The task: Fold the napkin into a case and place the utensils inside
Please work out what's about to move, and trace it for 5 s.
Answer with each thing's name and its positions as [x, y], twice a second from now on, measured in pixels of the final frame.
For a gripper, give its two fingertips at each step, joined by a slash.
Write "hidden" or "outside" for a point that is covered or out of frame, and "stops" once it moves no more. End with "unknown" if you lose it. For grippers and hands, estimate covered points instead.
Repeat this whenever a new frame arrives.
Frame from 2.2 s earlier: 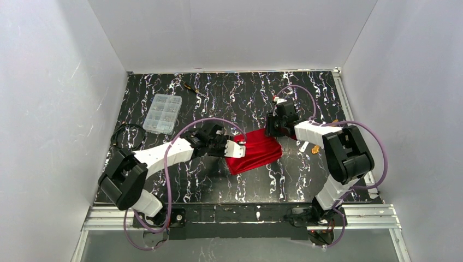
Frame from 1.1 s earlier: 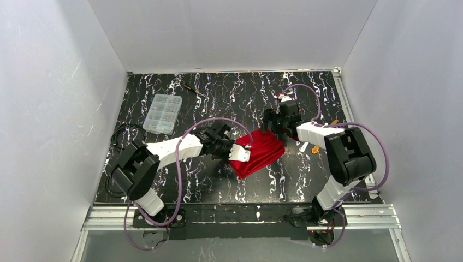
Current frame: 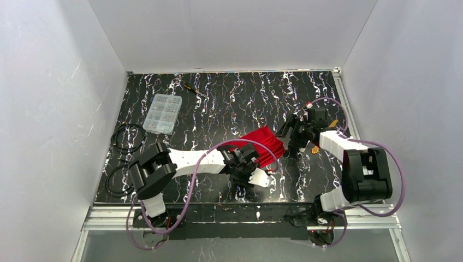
red cloth napkin: [254, 148] [254, 148] [241, 143] [223, 144] stops
left gripper: [256, 172]/[259, 166] [250, 171]/[253, 166] [229, 161]/[232, 155] [207, 160]/[210, 155] stops
right gripper: [289, 147]/[278, 135] [297, 141]/[284, 133] [292, 143]/[280, 137] [273, 150]/[263, 149] [257, 160]/[248, 152] [248, 165]/[242, 158] [244, 165]/[239, 159] stops

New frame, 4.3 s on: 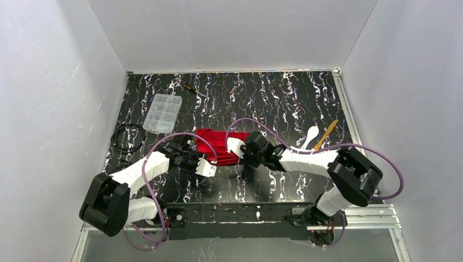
left gripper: [205, 164]/[208, 158] [205, 162]/[207, 157] [204, 161]/[207, 156] [205, 159]/[207, 153] [205, 156]/[208, 150] [212, 156]/[214, 150] [219, 157]/[220, 150] [218, 158]/[219, 151] [217, 159]/[218, 152] [210, 159]/[212, 153] [205, 159]/[206, 153]

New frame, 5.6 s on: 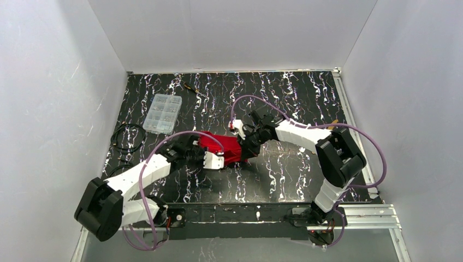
red cloth napkin: [224, 148] [225, 145] [227, 143] [229, 143] [230, 143] [229, 142] [227, 140] [226, 139] [224, 138] stops
left gripper: [206, 155]/[208, 149] [205, 148]/[207, 143] [200, 145]/[205, 143] [201, 145]/[206, 142] [203, 144]/[207, 141] [202, 142]/[207, 140] [202, 139]/[206, 137] [201, 137]/[206, 136] stops
right gripper: [247, 158]/[242, 155] [252, 154]/[247, 152] [254, 152]/[249, 151] [254, 149]/[247, 147] [254, 146]/[246, 144] [255, 145]/[246, 142] [253, 152]/[241, 149] [250, 157]/[238, 152] [247, 160]/[235, 152] [244, 160]/[233, 153] [239, 157]/[232, 153]

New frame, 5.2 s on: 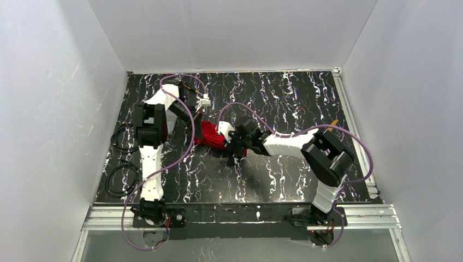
red cloth napkin: [221, 138] [220, 143] [219, 148] [220, 148] [220, 148] [219, 148] [218, 148] [219, 151] stops
left gripper: [198, 140]/[202, 138] [197, 141]/[201, 139] [197, 142]/[201, 140] [194, 146]/[201, 138] [192, 150]/[202, 135] [191, 148]/[202, 136] [193, 146]/[201, 138] stops
right gripper: [237, 156]/[231, 153] [238, 158]/[232, 156] [239, 161]/[234, 160] [239, 161]/[234, 161] [239, 162]/[234, 163] [239, 162]/[233, 163] [238, 162]/[232, 164] [230, 157]/[222, 155] [222, 155]/[214, 148] [218, 161]/[210, 152] [213, 164]/[204, 155]

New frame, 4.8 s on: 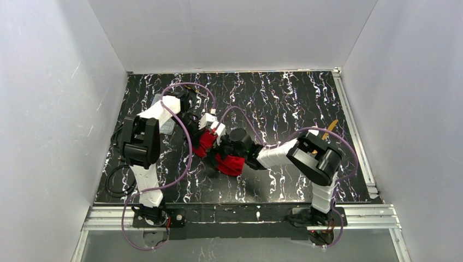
red cloth napkin: [220, 154] [220, 154] [220, 154] [221, 153] [222, 152] [223, 151] [225, 152] stops
left gripper: [195, 147]/[202, 140] [196, 147]/[202, 140] [196, 147]/[202, 140] [195, 145]/[202, 137] [194, 144]/[201, 134] [195, 140]/[202, 131] [197, 133]/[204, 129] [199, 138]/[208, 131] [200, 140]/[209, 132] [197, 137]/[207, 131] [195, 134]/[204, 131]
right gripper: [215, 165]/[207, 155] [211, 164]/[203, 155] [210, 163]/[203, 155] [213, 160]/[206, 153] [216, 156]/[209, 151] [219, 154]/[212, 150] [220, 152]/[213, 152] [218, 151]/[211, 150] [218, 149]/[211, 148] [223, 147]/[216, 144] [227, 144]/[220, 141]

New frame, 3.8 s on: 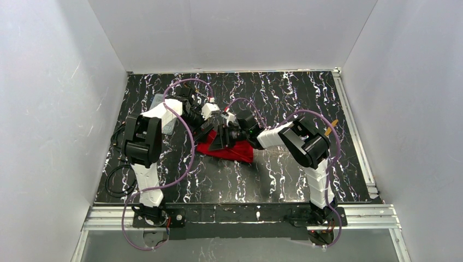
left gripper: [200, 141]/[210, 132] [198, 138]/[207, 132] [195, 135]/[205, 131] [193, 133]/[203, 130] [190, 130]/[200, 130] [181, 130]/[193, 129] [197, 159]/[203, 147] [202, 159]/[210, 149] [204, 163]/[209, 155] [204, 165]/[210, 156] [204, 167]/[210, 156]
right gripper: [216, 150]/[210, 149] [221, 147]/[214, 146] [226, 145]/[218, 142] [230, 143]/[223, 138] [235, 140]/[227, 135] [231, 162]/[219, 148] [239, 148]/[232, 136] [239, 143]/[233, 135] [235, 140]/[230, 135] [233, 143]/[228, 138] [234, 146]/[229, 142]

